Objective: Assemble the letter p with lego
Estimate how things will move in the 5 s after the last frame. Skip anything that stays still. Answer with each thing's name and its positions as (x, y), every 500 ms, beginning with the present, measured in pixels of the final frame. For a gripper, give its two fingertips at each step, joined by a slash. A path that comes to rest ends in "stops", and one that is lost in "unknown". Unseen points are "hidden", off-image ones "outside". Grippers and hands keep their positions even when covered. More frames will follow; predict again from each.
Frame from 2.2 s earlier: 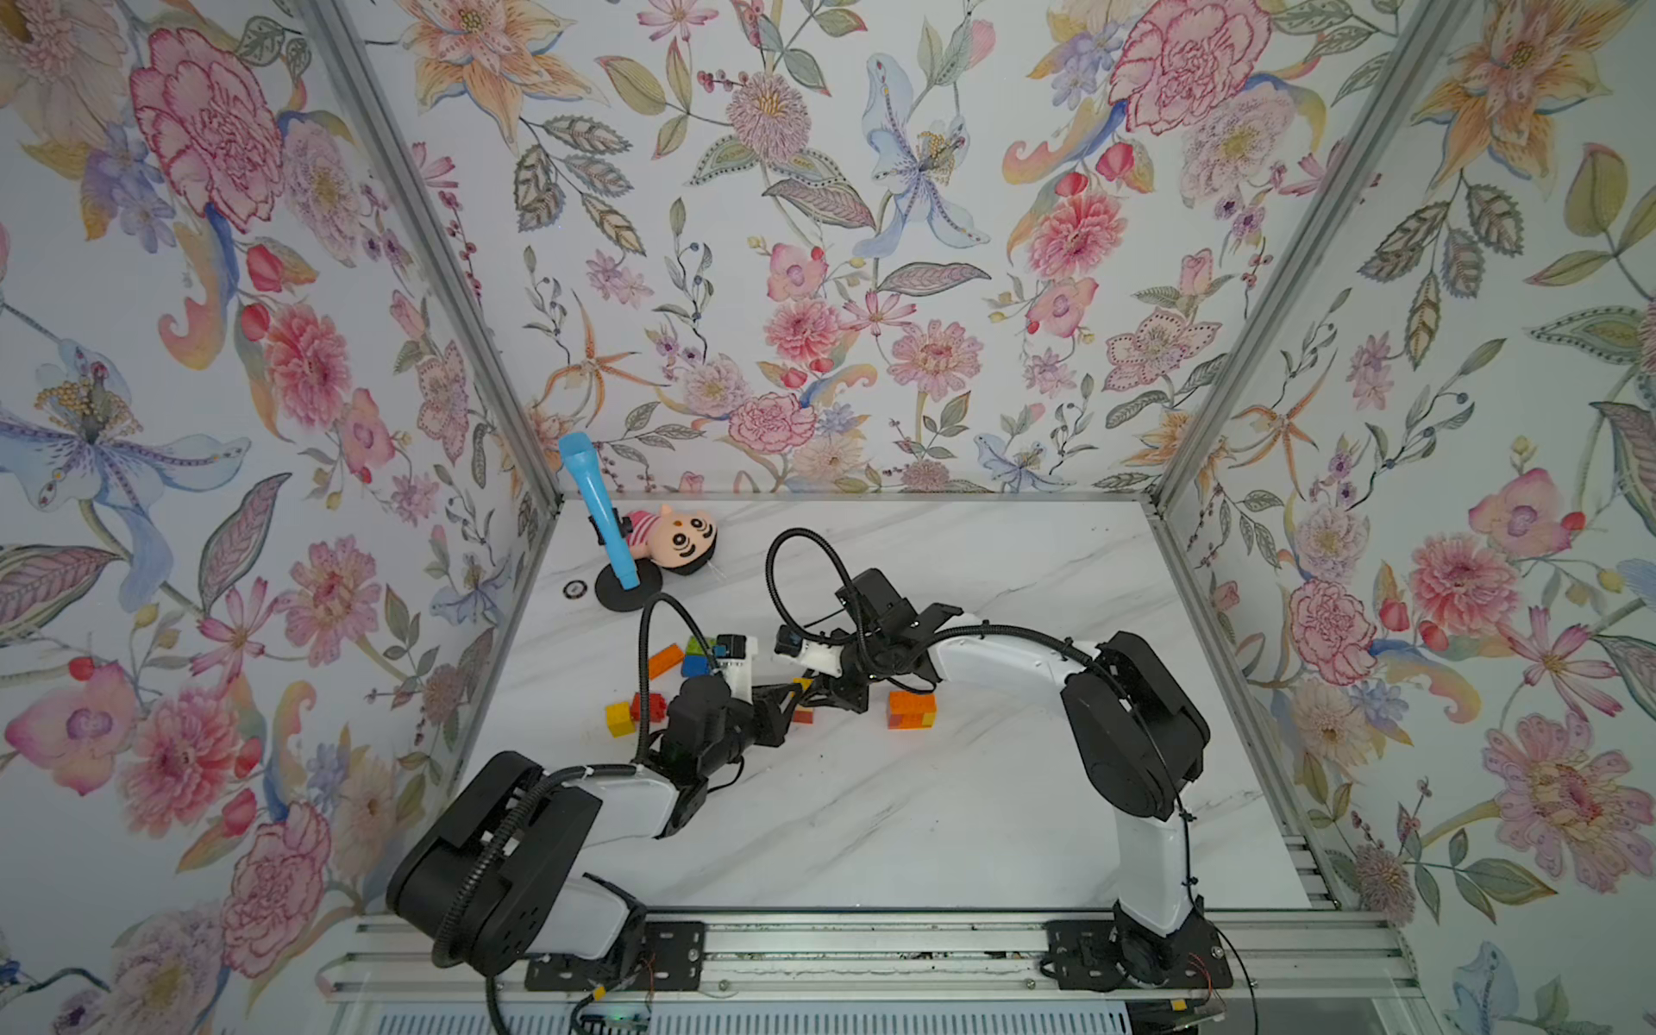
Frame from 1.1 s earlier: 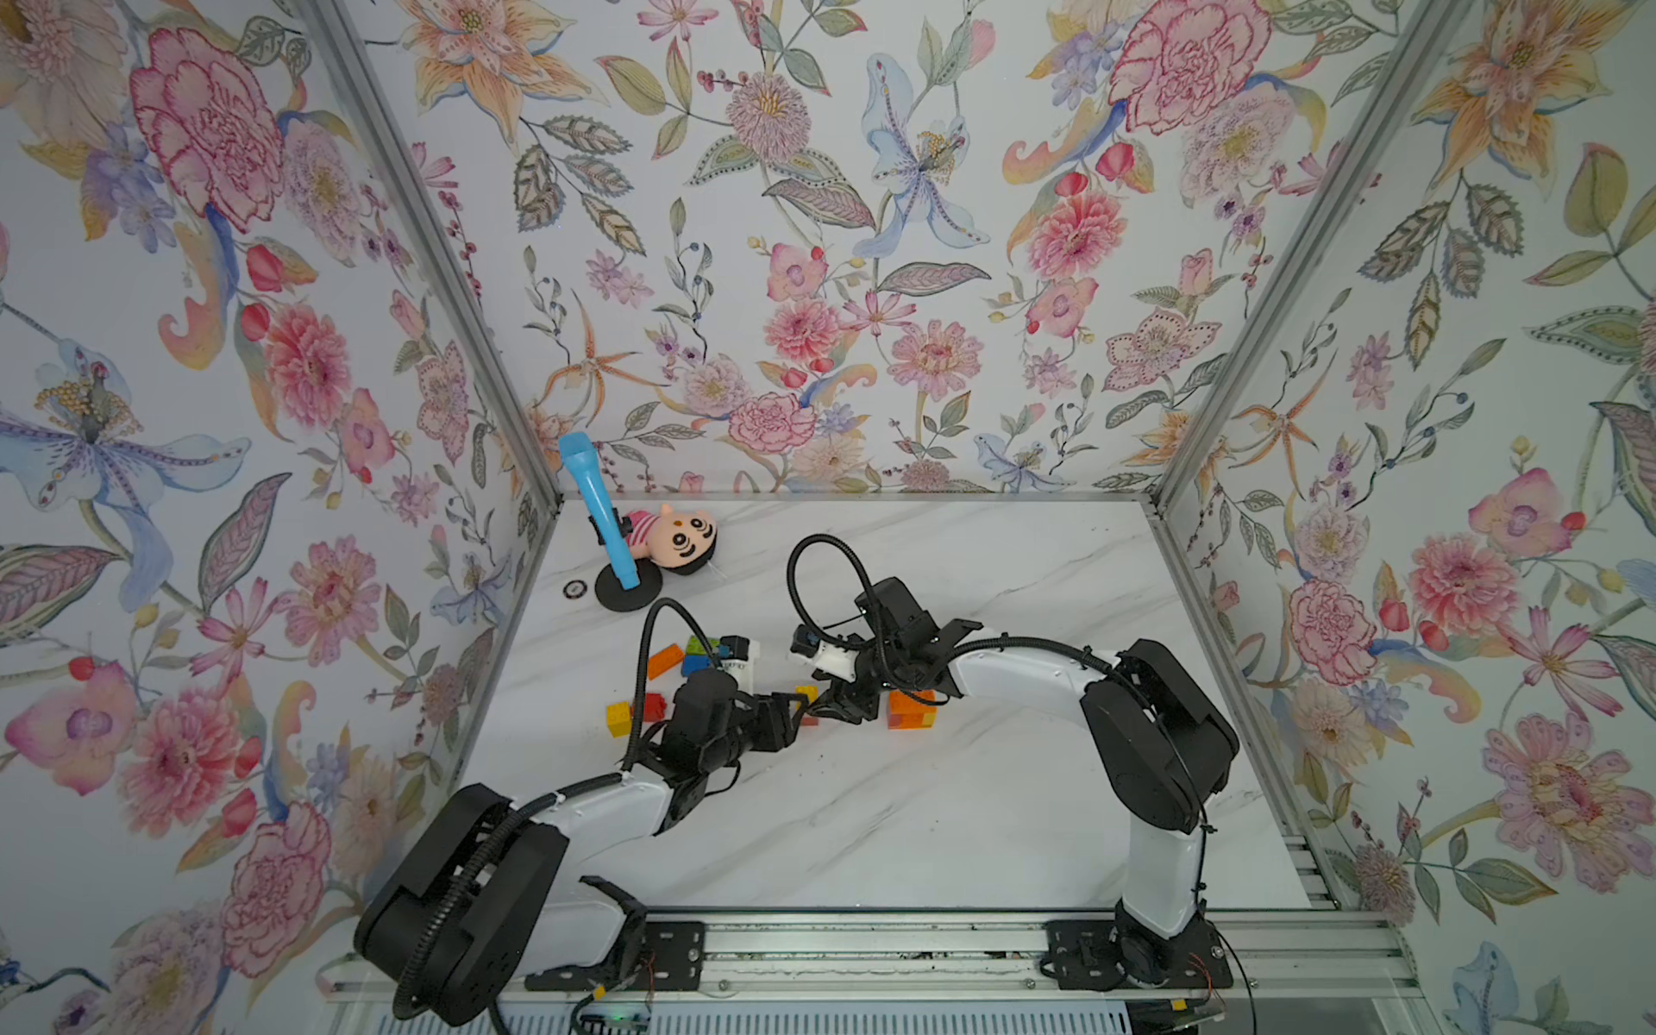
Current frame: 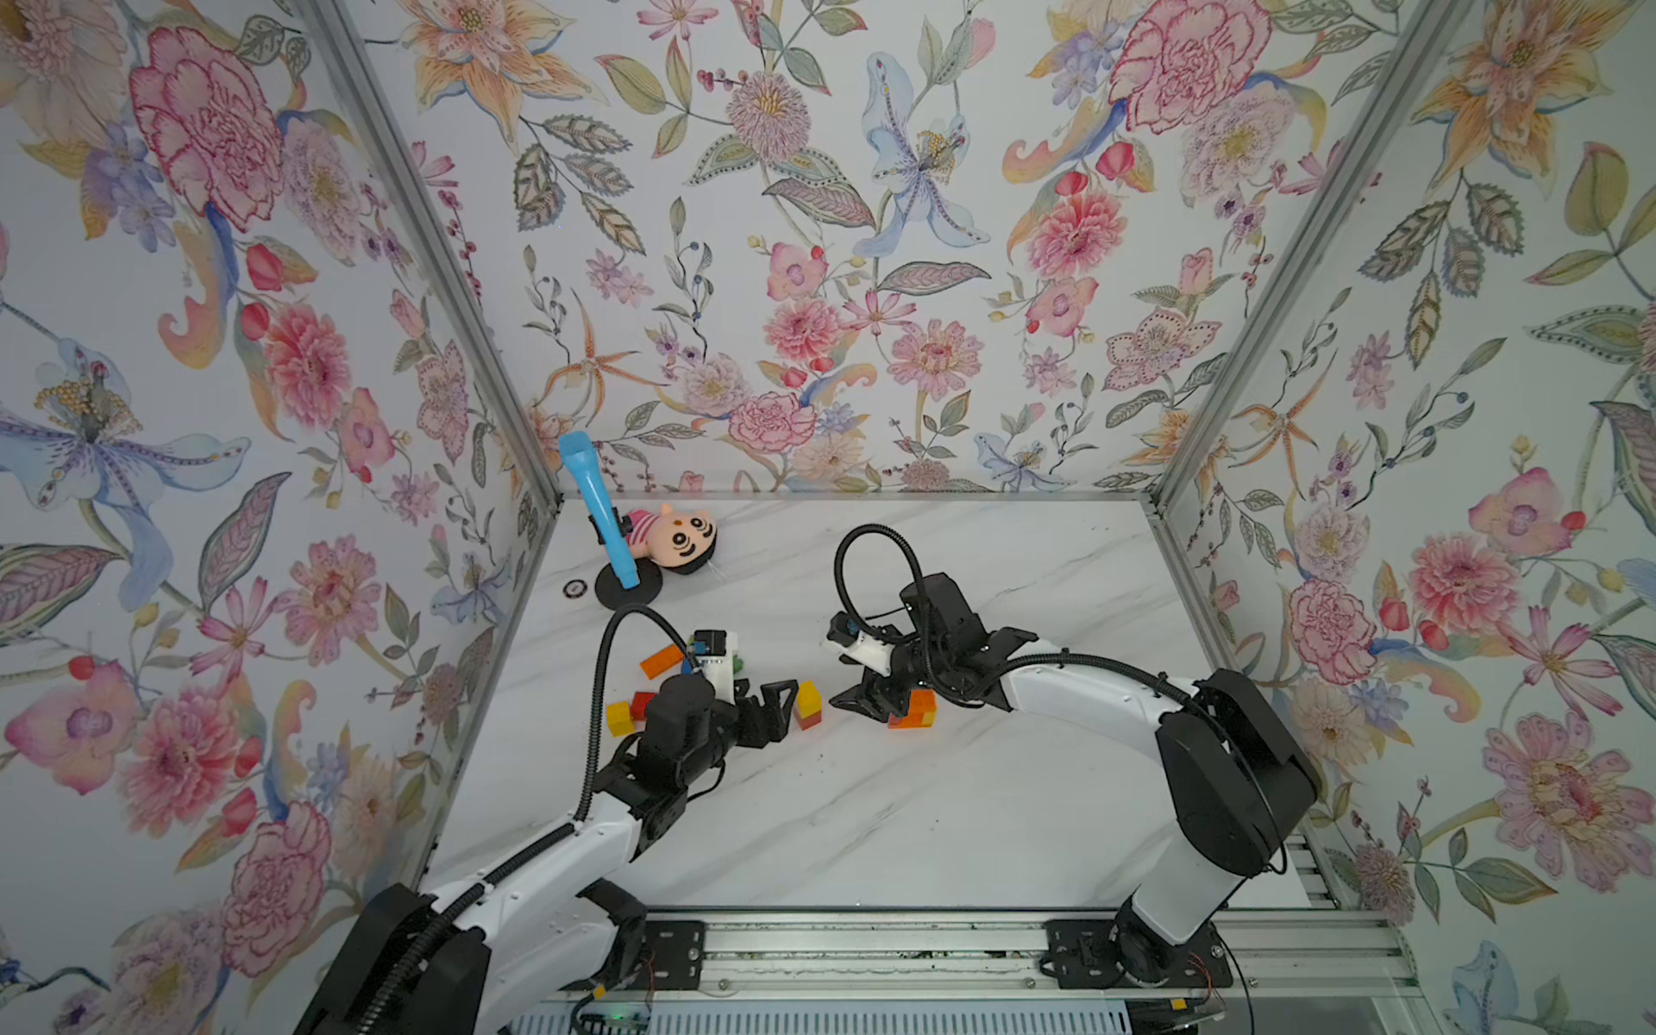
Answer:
orange, red and yellow lego assembly: (911, 709) (911, 709) (911, 709) (911, 709) (911, 709) (907, 710) (886, 697) (865, 676) (842, 668) (817, 670) (808, 672)
robot's left gripper: (750, 685)/(797, 687) (751, 729)/(806, 740) (757, 725)/(812, 731) (742, 716)/(797, 716) (740, 709)/(795, 711) (738, 711)/(794, 713) (732, 716)/(789, 717) (720, 711)/(777, 710) (715, 691)/(770, 690) stops
robot's right gripper: (832, 703)/(841, 662) (886, 672)/(905, 636) (907, 675)/(933, 646) (910, 693)/(936, 665) (907, 721)/(931, 691) (897, 725)/(918, 695) (893, 728)/(904, 709) (880, 712)/(888, 695) (825, 667)/(828, 646) (814, 673)/(814, 653) (806, 680)/(807, 661)

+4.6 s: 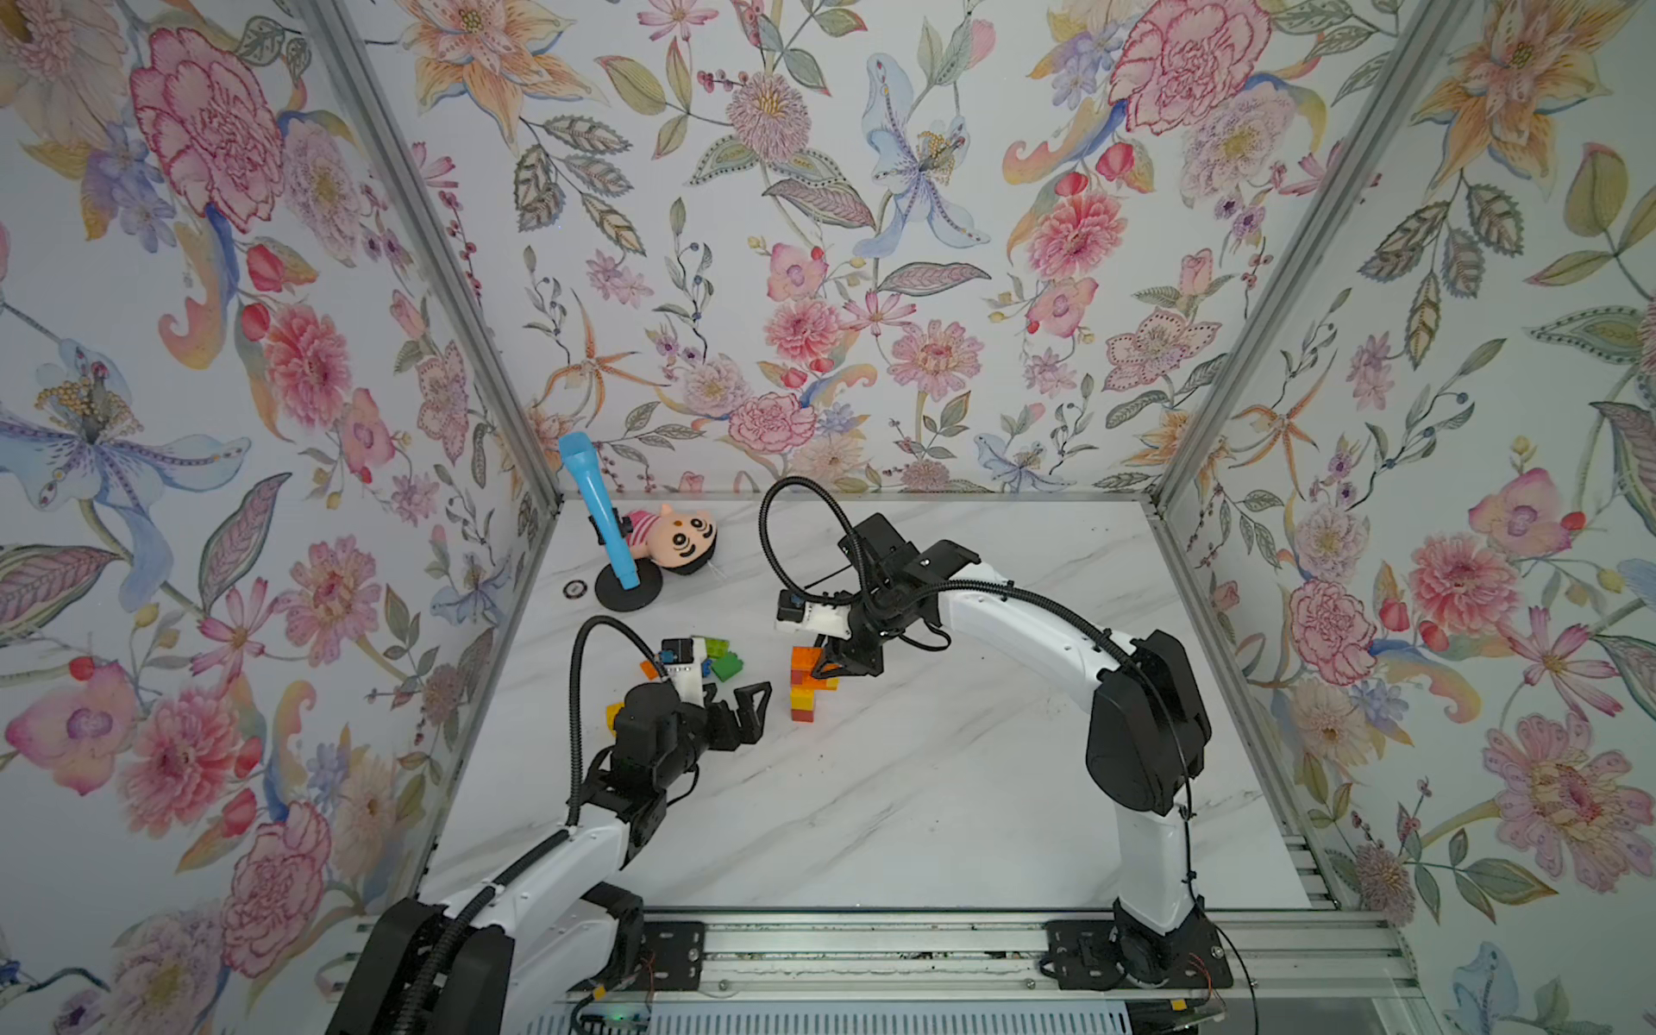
robot's left gripper: (716, 687)/(769, 687) (719, 688)/(771, 689) (721, 691)/(773, 692) (722, 688)/(774, 689) (722, 686)/(774, 687) (723, 686)/(774, 687) (726, 687)/(777, 688) (741, 662)/(786, 662) (772, 660)/(800, 657) stops

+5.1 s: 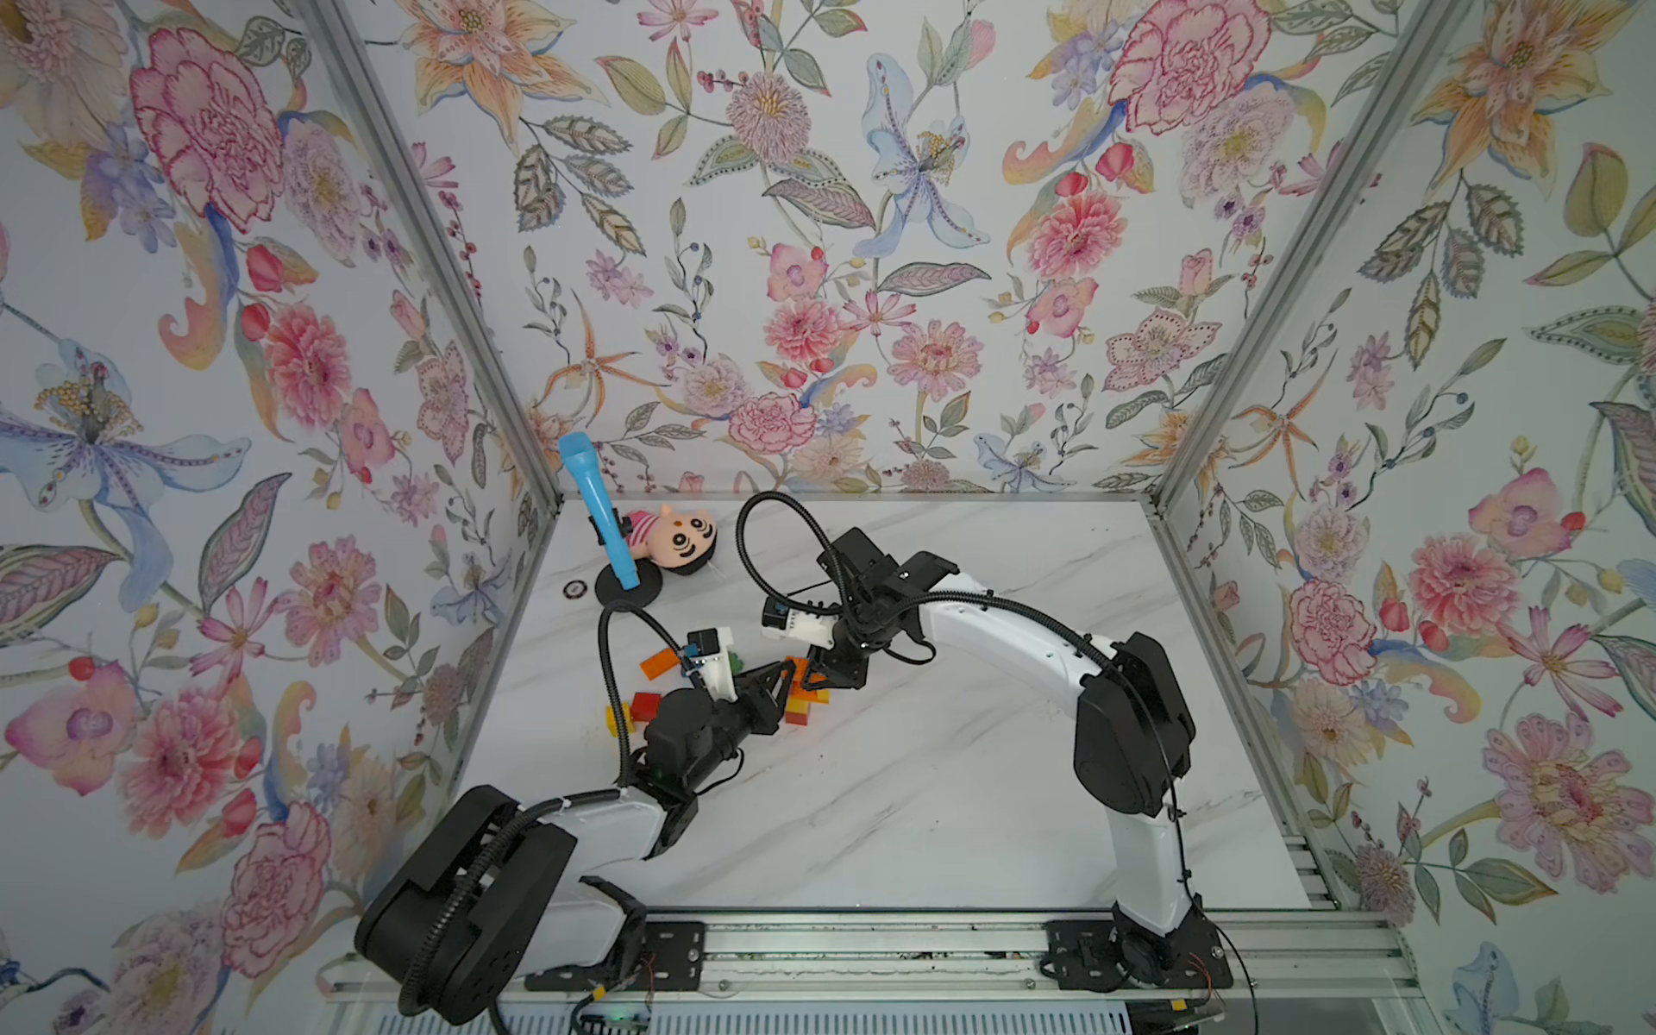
robot's left gripper: (781, 669)/(794, 669) (781, 678)/(793, 677) (767, 726)/(790, 724) (767, 720)/(804, 727) (777, 688)/(813, 698) (783, 687)/(810, 697) (787, 690)/(809, 698) (785, 692)/(806, 700) (778, 697)/(799, 706) (778, 696)/(799, 705) (782, 682)/(803, 691)

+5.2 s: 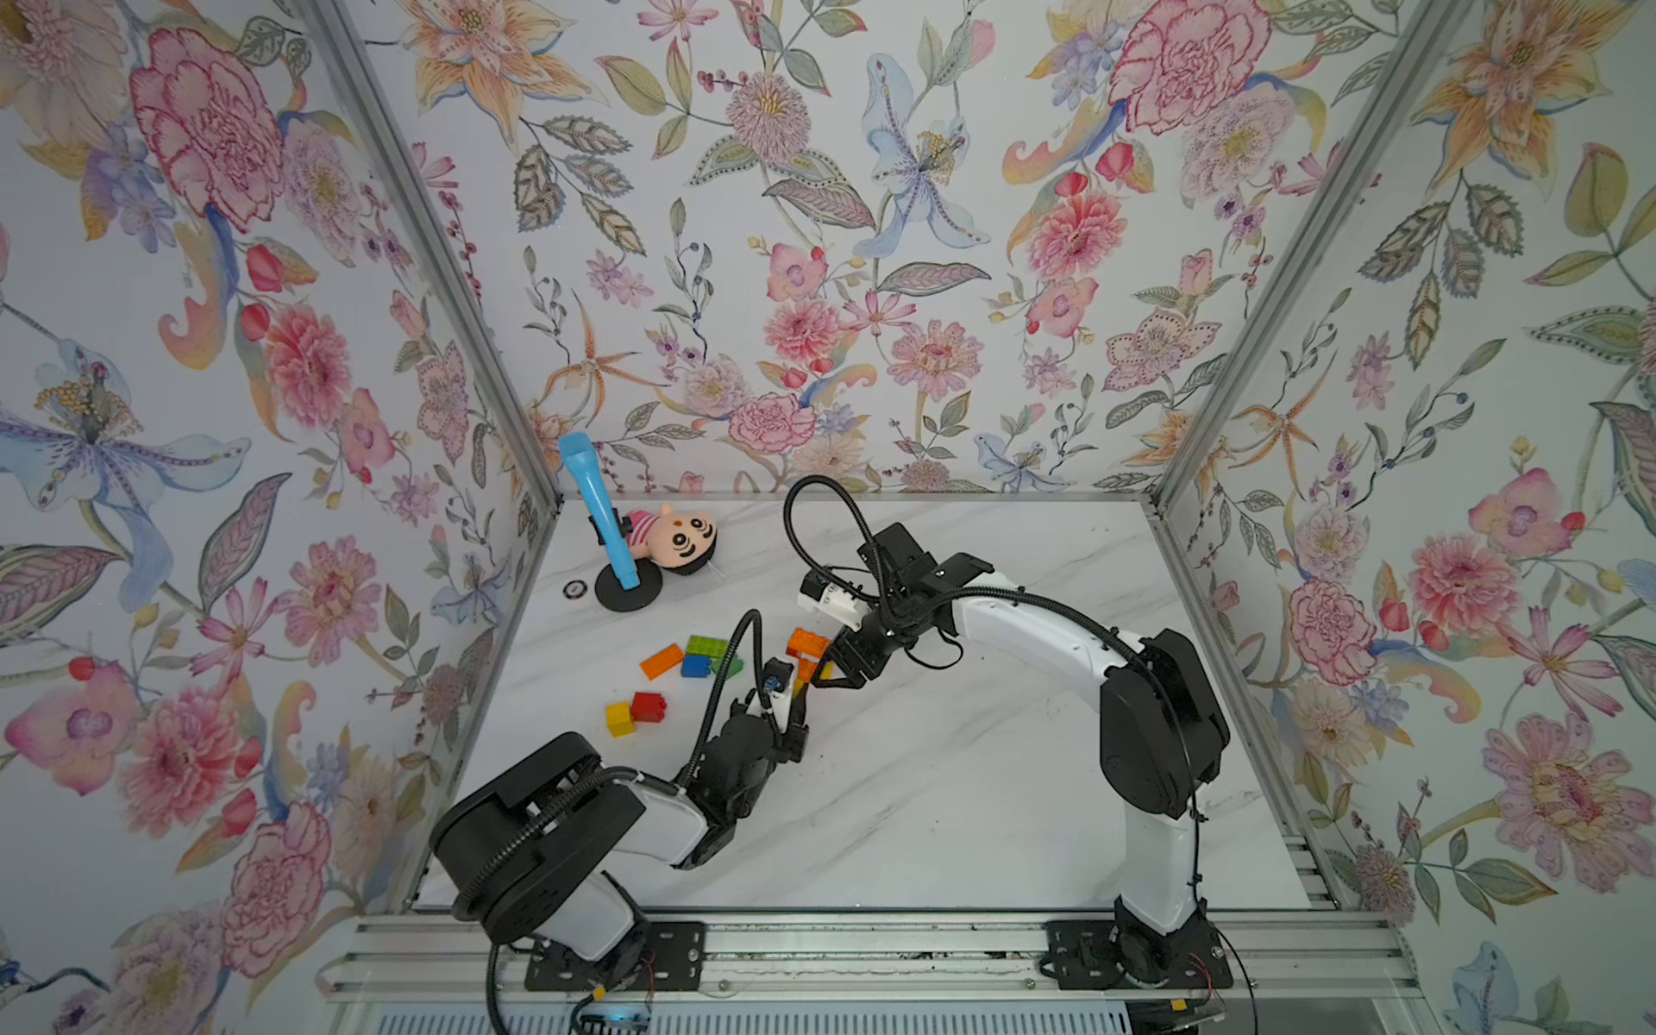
yellow and red lego stack: (797, 688) (815, 665) (819, 646) (802, 656) (785, 654) (775, 646) stops
orange, red and yellow lego assembly: (810, 655) (828, 631) (837, 616) (826, 622) (808, 617) (799, 612) stops
robot's left gripper: (785, 677)/(807, 686) (798, 655)/(819, 663) (800, 640)/(821, 647) (790, 649)/(810, 655) (774, 643)/(794, 648) (768, 635)/(788, 639) (762, 639)/(792, 642) (725, 612)/(783, 615) (626, 668)/(682, 660) (622, 673)/(672, 668) (631, 659)/(677, 654)
robot's right gripper: (814, 682)/(830, 658) (878, 658)/(904, 631) (957, 643)/(998, 621) (970, 659)/(1013, 640) (972, 668)/(1015, 650) (975, 673)/(1016, 655) (978, 671)/(1021, 655) (983, 656)/(1038, 651) (975, 661)/(1027, 661) stops

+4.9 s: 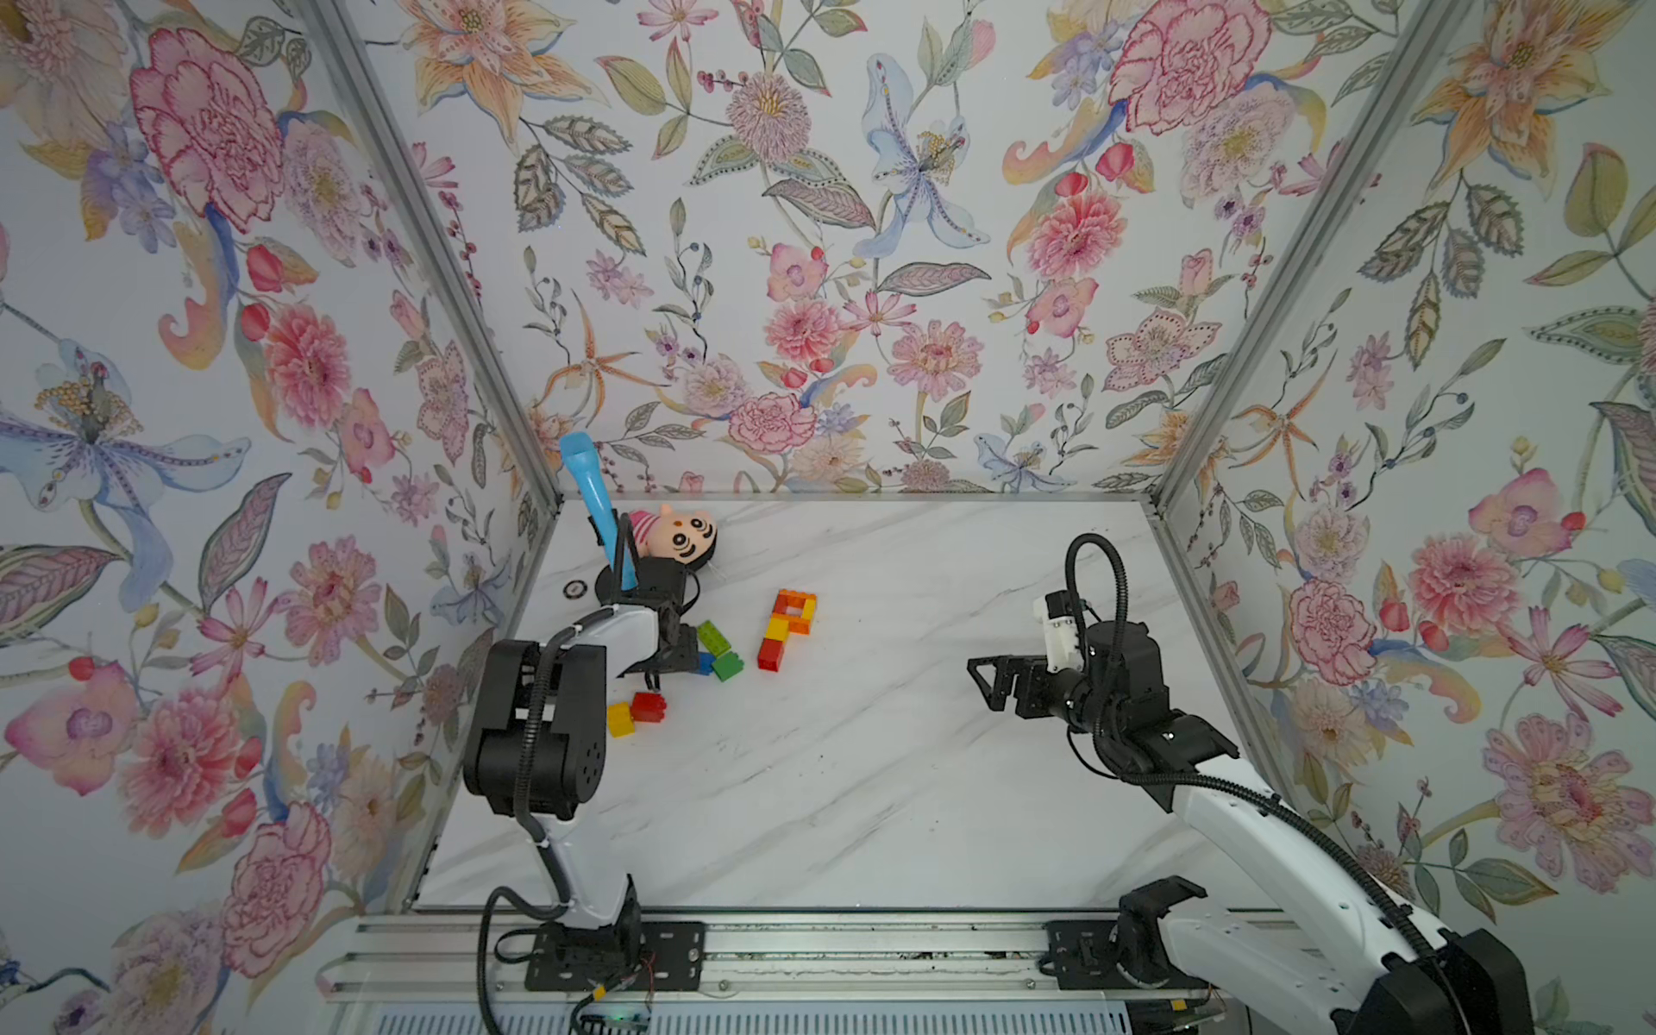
long orange lego brick: hidden hidden hidden hidden (877, 740) hidden hidden hidden (877, 722) (882, 712) (889, 694)
robot's left gripper: (625, 661)/(678, 657) (648, 655)/(671, 653) (665, 651)/(684, 649) (759, 670)/(777, 675) (868, 710)/(881, 721) (886, 727)/(908, 757) (884, 736)/(900, 764) (877, 726)/(889, 745) (868, 713)/(883, 728) (877, 702)/(892, 714) (885, 675)/(898, 687)
robot's right gripper: (970, 664)/(1023, 662) (970, 664)/(1023, 662) (971, 664)/(1024, 663) (979, 659)/(1035, 659) (1013, 652)/(1072, 657) (1001, 668)/(1059, 674) (999, 670)/(1056, 675) (999, 670)/(1056, 675) (952, 694)/(1003, 691) (919, 683)/(942, 672) (915, 676)/(919, 661)

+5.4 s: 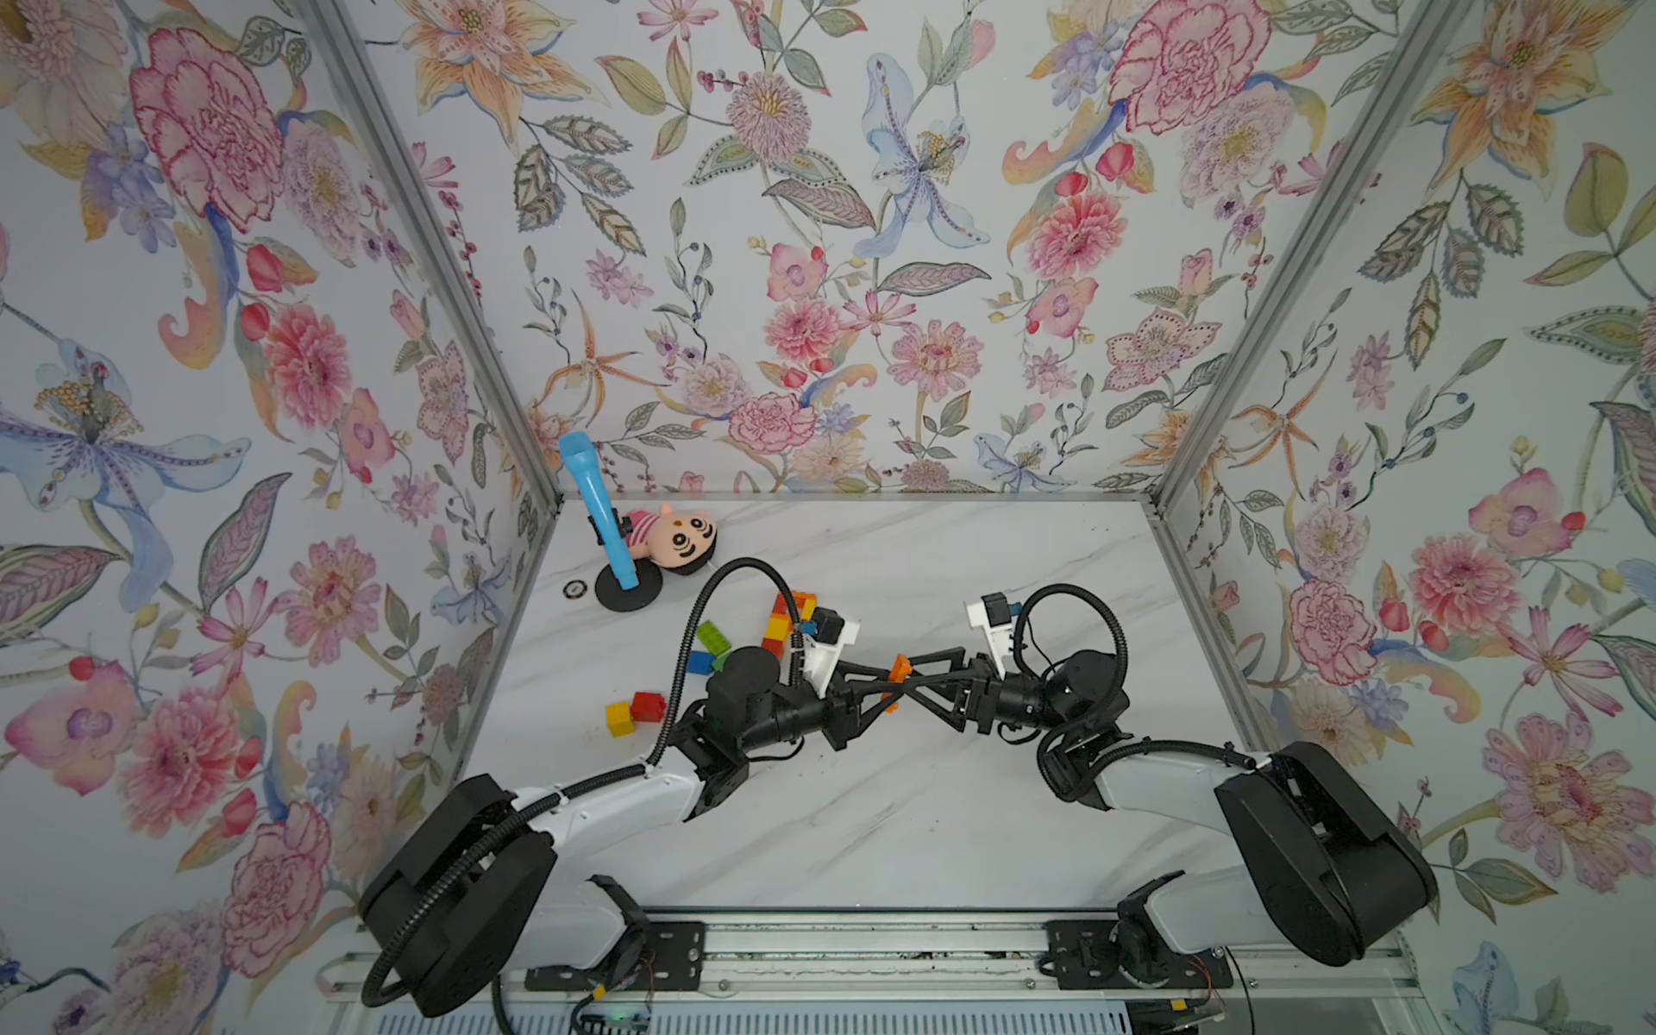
long orange lego brick: (895, 681) (900, 681) (896, 663) (899, 722) (900, 742) stops
robot's left gripper: (889, 675)/(901, 688) (896, 678)/(907, 692) (870, 666)/(898, 698) (685, 623)/(755, 630) (642, 646)/(716, 640) (639, 653)/(712, 644) (649, 651)/(718, 644) (684, 659)/(726, 659) (712, 652)/(743, 654) (719, 657)/(744, 659) (729, 676)/(756, 681)
robot's right gripper: (904, 685)/(902, 666) (900, 678)/(898, 668) (897, 665)/(900, 656) (872, 704)/(885, 690) (883, 748)/(890, 727) (904, 773)/(920, 720) (902, 758)/(924, 706) (887, 714)/(921, 663) stops

